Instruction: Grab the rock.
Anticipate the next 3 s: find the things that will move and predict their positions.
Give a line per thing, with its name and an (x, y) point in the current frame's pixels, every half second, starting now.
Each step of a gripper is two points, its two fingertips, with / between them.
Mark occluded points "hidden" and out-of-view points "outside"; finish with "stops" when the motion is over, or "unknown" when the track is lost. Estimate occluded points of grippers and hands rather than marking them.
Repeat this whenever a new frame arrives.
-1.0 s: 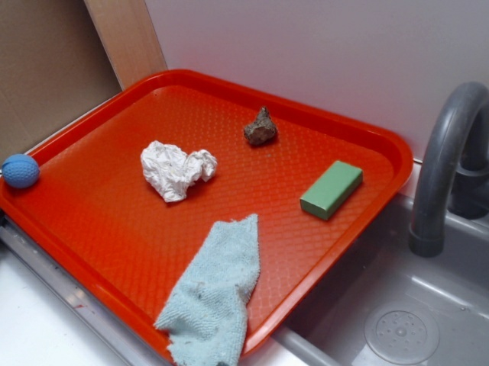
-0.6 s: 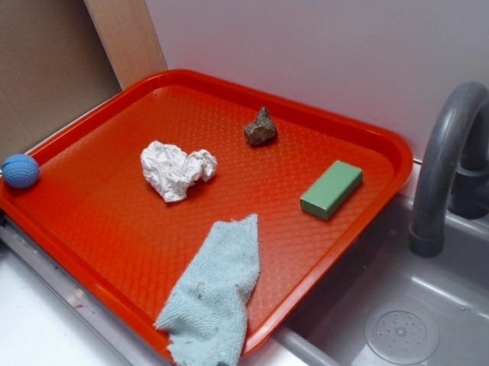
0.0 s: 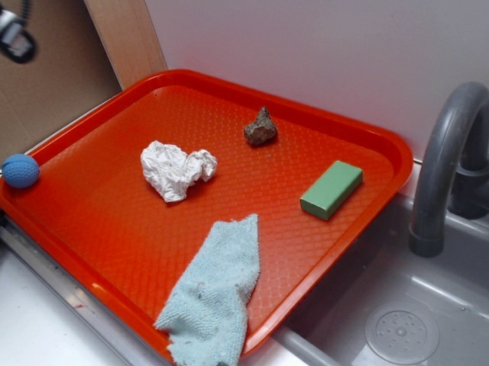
brown rock: (261, 128) (261, 128) (261, 128) (260, 128) (258, 127) (207, 99) (155, 72)
robot's right gripper: outside/(17, 52) (112, 53)/(143, 70) (220, 97)/(244, 117) (248, 129)/(271, 151) (263, 127)/(284, 146) (245, 134)/(264, 151) (167, 85)/(196, 96)

